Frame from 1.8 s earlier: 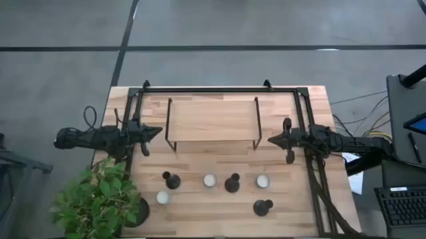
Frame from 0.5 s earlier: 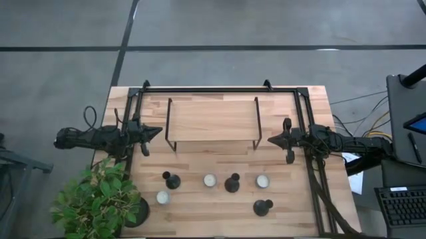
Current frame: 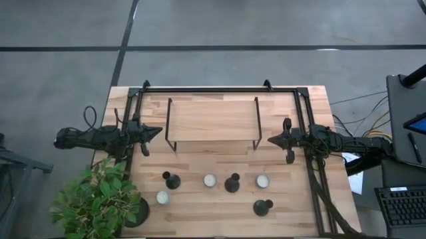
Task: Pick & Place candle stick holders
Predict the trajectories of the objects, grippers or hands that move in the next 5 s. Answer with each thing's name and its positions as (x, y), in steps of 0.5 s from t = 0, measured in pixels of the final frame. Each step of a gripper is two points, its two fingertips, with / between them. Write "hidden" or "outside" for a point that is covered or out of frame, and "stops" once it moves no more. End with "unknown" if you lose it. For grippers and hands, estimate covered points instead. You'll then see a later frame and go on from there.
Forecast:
robot's right gripper: (267, 140)/(267, 140) (267, 140)/(267, 140) (268, 137)/(268, 137) (272, 143)/(272, 143) (263, 159)/(263, 159) (264, 171)/(264, 171) (265, 177)/(268, 173) (265, 177)/(268, 173) (264, 176)/(266, 173) stops

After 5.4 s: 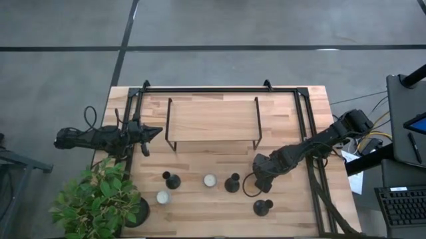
white tealight candle: hidden hidden hidden hidden hidden hidden hidden (251, 130) (250, 110) hidden (248, 103)
robot's right gripper: (263, 178)/(265, 176) (265, 177)/(266, 175) (266, 177)/(267, 175) (266, 176)/(267, 176) (264, 177)/(264, 177) (265, 169)/(265, 169) (262, 151)/(262, 151) (257, 123)/(257, 123) (254, 102)/(254, 101) (250, 100)/(250, 100) (254, 100)/(254, 100)

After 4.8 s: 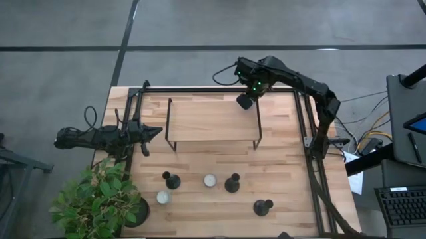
robot's right gripper: (253, 99)/(253, 99) (254, 101)/(254, 101) (253, 99)/(253, 99) (253, 100)/(255, 98) (242, 108)/(244, 105) (223, 139)/(223, 135) (212, 170)/(212, 165) (211, 182)/(210, 178) (209, 186)/(208, 182) (212, 188)/(211, 184) (213, 187)/(212, 184)

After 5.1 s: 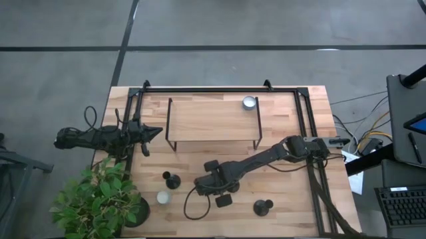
white tealight candle: hidden hidden hidden hidden hidden hidden hidden (236, 127) (242, 121) (248, 114) (249, 115)
robot's right gripper: (214, 188)/(213, 184) (214, 188)/(213, 185) (213, 186)/(213, 186) (207, 185)/(207, 185) (209, 168)/(209, 168) (222, 141)/(222, 141) (229, 133)/(229, 133) (235, 133)/(235, 133) (244, 125)/(244, 125) (246, 119)/(246, 119) (246, 120)/(246, 120)

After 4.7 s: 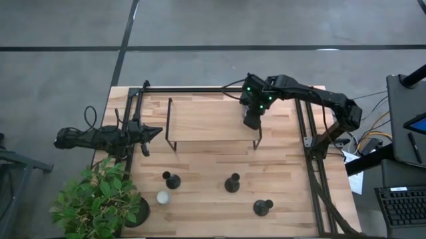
robot's right gripper: (246, 120)/(246, 120) (246, 120)/(246, 120) (247, 119)/(247, 119) (247, 120)/(247, 119) (246, 119)/(247, 118) (244, 125)/(244, 123) (243, 141)/(243, 140) (243, 155)/(243, 155) (253, 174)/(253, 174) (265, 183)/(265, 183) (264, 179)/(264, 179)

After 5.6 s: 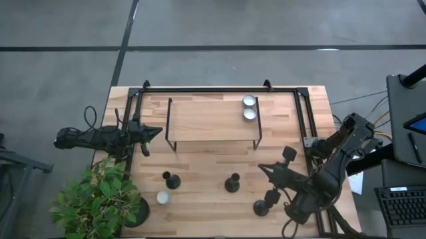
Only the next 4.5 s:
robot's left gripper: (162, 129)/(162, 129) (162, 128)/(162, 128) (160, 128)/(159, 128) (174, 140)/(173, 146) (173, 159)/(173, 168) (166, 172)/(168, 181) (159, 171)/(161, 179) (162, 177)/(164, 185) (166, 173)/(168, 181) (168, 174)/(170, 182)
robot's right gripper: (259, 165)/(259, 165) (259, 155)/(259, 155) (258, 171)/(258, 171) (256, 165)/(256, 165) stops

